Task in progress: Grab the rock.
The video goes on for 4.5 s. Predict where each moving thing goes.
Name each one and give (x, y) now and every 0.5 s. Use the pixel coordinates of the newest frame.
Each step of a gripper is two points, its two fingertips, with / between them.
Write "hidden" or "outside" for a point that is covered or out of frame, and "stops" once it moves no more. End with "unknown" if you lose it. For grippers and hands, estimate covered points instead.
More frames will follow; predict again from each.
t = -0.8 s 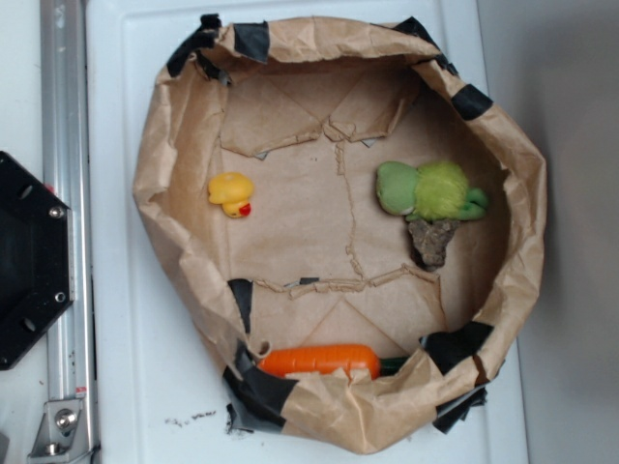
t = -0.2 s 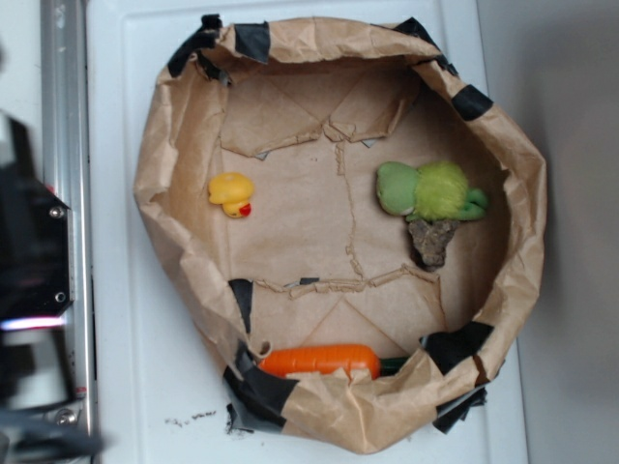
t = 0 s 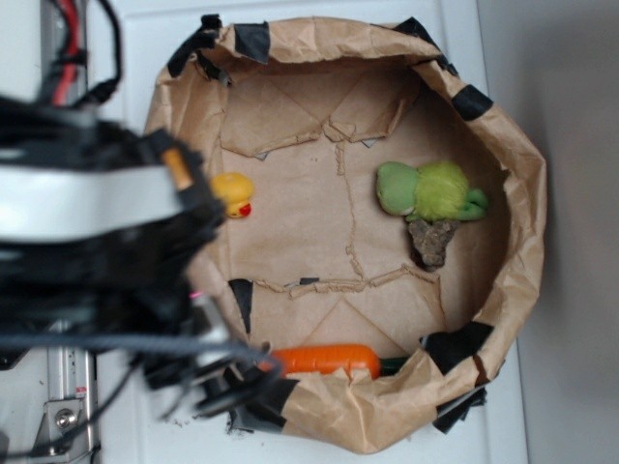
brown rock: (431, 241) (431, 241) (431, 241) (447, 242) (427, 240) hidden hidden hidden hidden hidden
green plush toy: (429, 190) (429, 190) (429, 190) (433, 190) (429, 188) (432, 186) (451, 181) stops
black robot gripper: (102, 218)/(198, 319) (186, 196)/(277, 288) (290, 169)/(377, 253) (359, 193)/(445, 261) (350, 191)/(437, 261) (362, 191)/(447, 260) (389, 203)/(466, 266) (378, 208)/(442, 264) (312, 211)/(363, 261) (325, 202)/(371, 250)

